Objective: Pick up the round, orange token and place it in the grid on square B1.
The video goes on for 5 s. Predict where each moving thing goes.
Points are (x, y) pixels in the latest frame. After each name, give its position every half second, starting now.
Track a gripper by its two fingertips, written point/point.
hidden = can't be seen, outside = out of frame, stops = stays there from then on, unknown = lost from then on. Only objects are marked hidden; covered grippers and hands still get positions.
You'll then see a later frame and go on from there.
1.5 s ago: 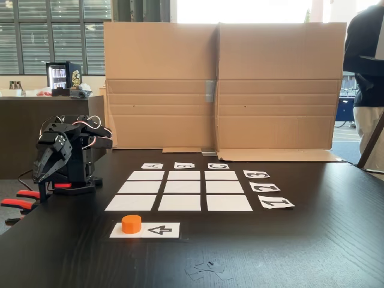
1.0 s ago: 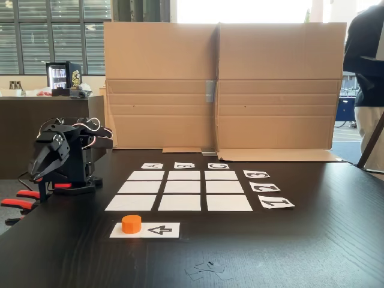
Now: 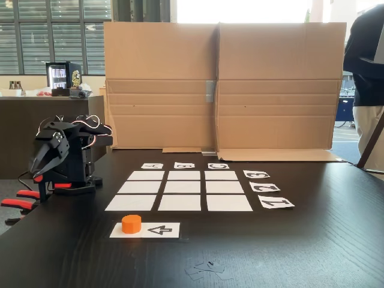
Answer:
black robot gripper: (30, 178)/(31, 175) (37, 164)/(37, 161) (44, 151)/(43, 146) (57, 159)/(57, 156) (76, 172)/(81, 170) (94, 184)/(106, 180) (107, 196)/(122, 186) (116, 206)/(136, 197) (124, 215)/(148, 209) (130, 218)/(157, 211) (130, 221)/(138, 229)

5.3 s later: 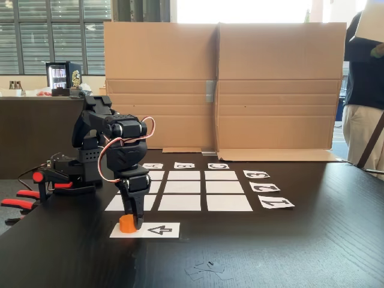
round orange token: (129, 224) (118, 203) (131, 157) (149, 146) (170, 160) (179, 177) (182, 192) (183, 196) stops
black robot gripper: (130, 221)/(138, 229) (119, 200)/(127, 207) (129, 154)/(141, 156) (144, 144)/(159, 145) (163, 158)/(180, 160) (173, 175)/(189, 179) (176, 189)/(192, 194) (176, 196)/(203, 194) (173, 195)/(213, 177) (150, 170)/(171, 116) (76, 129)/(74, 82)

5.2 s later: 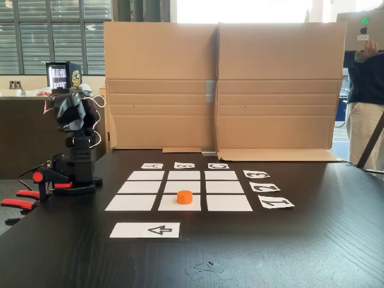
black robot gripper: (62, 130)/(59, 116) (44, 179)/(44, 175) (41, 182)/(43, 180) stops

